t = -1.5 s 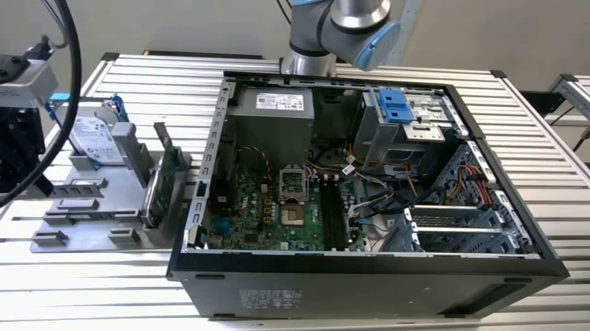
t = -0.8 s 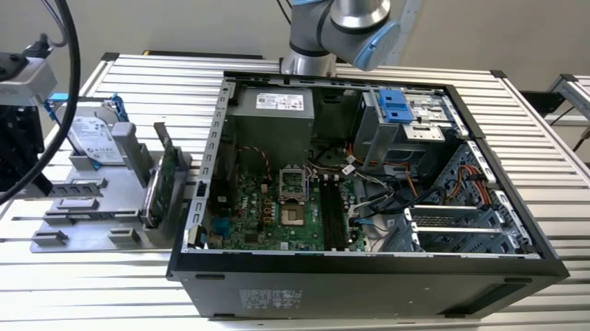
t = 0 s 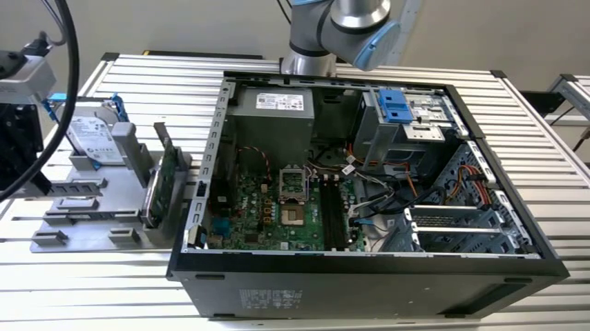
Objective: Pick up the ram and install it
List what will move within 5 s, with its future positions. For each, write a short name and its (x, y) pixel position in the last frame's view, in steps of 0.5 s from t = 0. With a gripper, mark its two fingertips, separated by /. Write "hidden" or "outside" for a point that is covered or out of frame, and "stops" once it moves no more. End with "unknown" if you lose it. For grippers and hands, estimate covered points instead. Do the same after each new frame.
RAM stick: (52, 189) (50, 189) (49, 188) (48, 187) (47, 186) (46, 185) (44, 183) (43, 182) stops
gripper: (43, 193)/(43, 193) (43, 192)/(43, 192) (42, 192)/(42, 192) (41, 191)/(41, 191) (40, 190)/(40, 190) (39, 189)/(39, 189) (38, 187)/(38, 187) (36, 186)/(36, 186) stops

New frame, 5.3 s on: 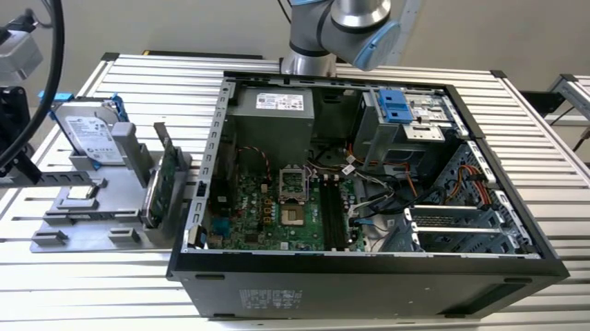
RAM stick: (39, 179) (38, 178) (37, 178) (36, 177) (34, 175) (31, 172) (27, 170) (24, 167) (20, 163) (16, 161) (16, 160)
gripper: (33, 183)/(33, 183) (32, 182)/(32, 182) (32, 181)/(32, 181) (31, 181)/(31, 181) (30, 179)/(30, 179) (27, 177)/(27, 177) (25, 174)/(25, 174) (22, 171)/(22, 171) (18, 167)/(18, 167) stops

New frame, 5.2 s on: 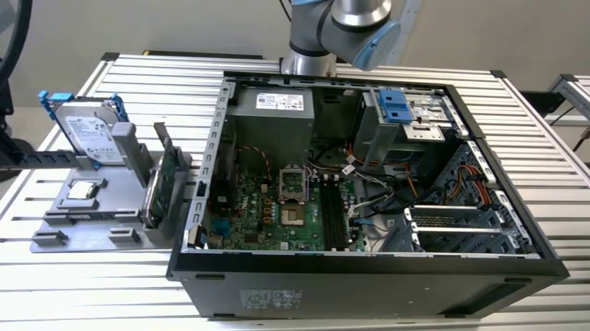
RAM stick: (16, 160) (13, 158) (12, 157) (12, 157) (14, 157) (15, 156) (17, 154) (19, 152) (20, 150) (27, 150) (33, 149)
gripper: (15, 164)/(15, 164) (13, 162)/(13, 162) (12, 161)/(12, 161) (12, 161)/(12, 161) (15, 161)/(15, 161) (20, 161)/(20, 161) (24, 161)/(24, 161) (20, 156)/(20, 156) (23, 153)/(23, 153) (31, 153)/(31, 153) (38, 153)/(38, 153)

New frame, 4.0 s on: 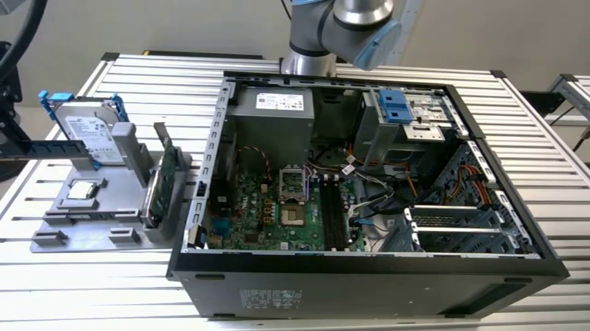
RAM stick: (20, 150) (27, 150) (33, 149) (39, 149) (46, 149) (51, 148) (56, 147) (62, 146) (67, 146) (72, 146) (77, 146)
gripper: (23, 153)/(23, 153) (31, 153)/(31, 153) (38, 153)/(38, 153) (45, 153)/(45, 153) (48, 152)/(48, 152) (50, 150)/(50, 150) (56, 150)/(56, 150) (63, 150)/(63, 150) (69, 150)/(69, 150) (73, 150)/(73, 150) (78, 150)/(78, 150)

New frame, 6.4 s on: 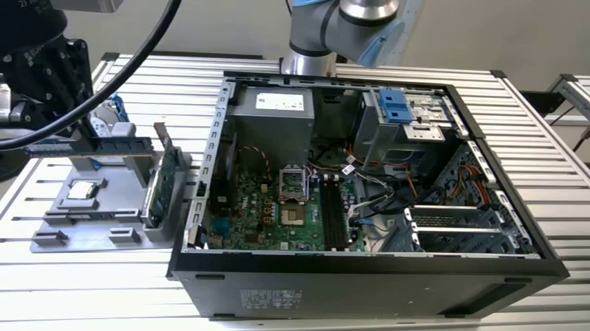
RAM stick: (89, 147) (92, 147) (96, 147) (100, 147) (105, 147) (110, 147) (113, 147) (117, 147) (120, 147) (124, 147) (129, 147)
gripper: (89, 150)/(89, 150) (93, 150)/(93, 150) (96, 150)/(96, 150) (100, 150)/(100, 150) (105, 150)/(105, 150) (109, 150)/(109, 150) (112, 150)/(112, 150) (116, 150)/(116, 150) (120, 150)/(120, 150) (124, 150)/(124, 150) (128, 150)/(128, 150)

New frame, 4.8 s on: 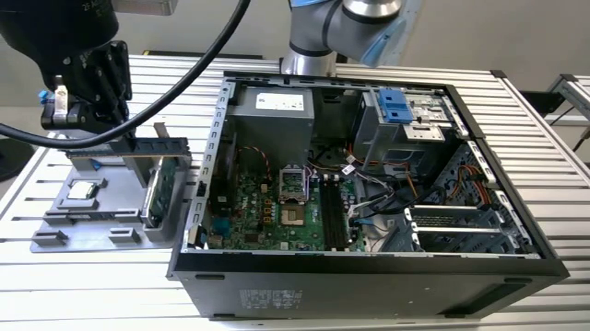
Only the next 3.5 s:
RAM stick: (127, 147) (132, 147) (138, 147) (145, 147) (152, 147) (160, 147) (167, 147) (172, 147)
gripper: (126, 150)/(126, 150) (132, 150)/(132, 150) (139, 150)/(139, 150) (146, 150)/(146, 150) (153, 150)/(153, 150) (161, 150)/(161, 150) (169, 150)/(169, 150) (177, 150)/(177, 150)

